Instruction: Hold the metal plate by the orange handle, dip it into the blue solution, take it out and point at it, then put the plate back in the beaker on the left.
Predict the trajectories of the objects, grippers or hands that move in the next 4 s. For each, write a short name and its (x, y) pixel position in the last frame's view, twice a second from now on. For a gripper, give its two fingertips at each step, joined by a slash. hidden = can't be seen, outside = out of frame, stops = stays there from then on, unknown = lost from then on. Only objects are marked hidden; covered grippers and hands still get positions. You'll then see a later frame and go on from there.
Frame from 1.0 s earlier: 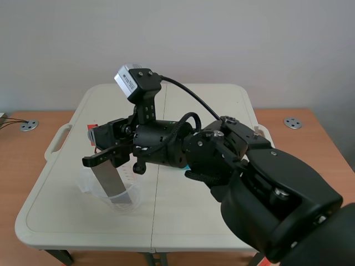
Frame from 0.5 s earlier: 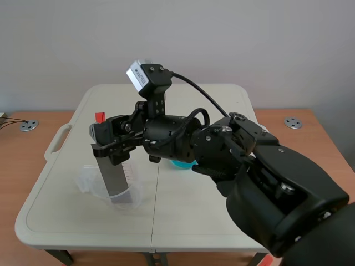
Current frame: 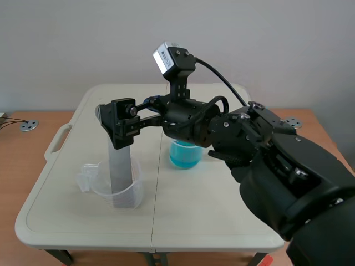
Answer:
robot's left gripper: outside outside outside outside/(44, 176) (50, 98)/(101, 130) (57, 94)/(108, 126) (57, 94)/(108, 127) (59, 102)/(111, 135) (60, 102)/(111, 136)
robot's right gripper: (105, 108)/(148, 103) (144, 105)/(182, 94) (181, 109)/(220, 90) (210, 133)/(250, 106) (231, 159)/(274, 127) (231, 158)/(275, 126) (231, 161)/(274, 129) stops

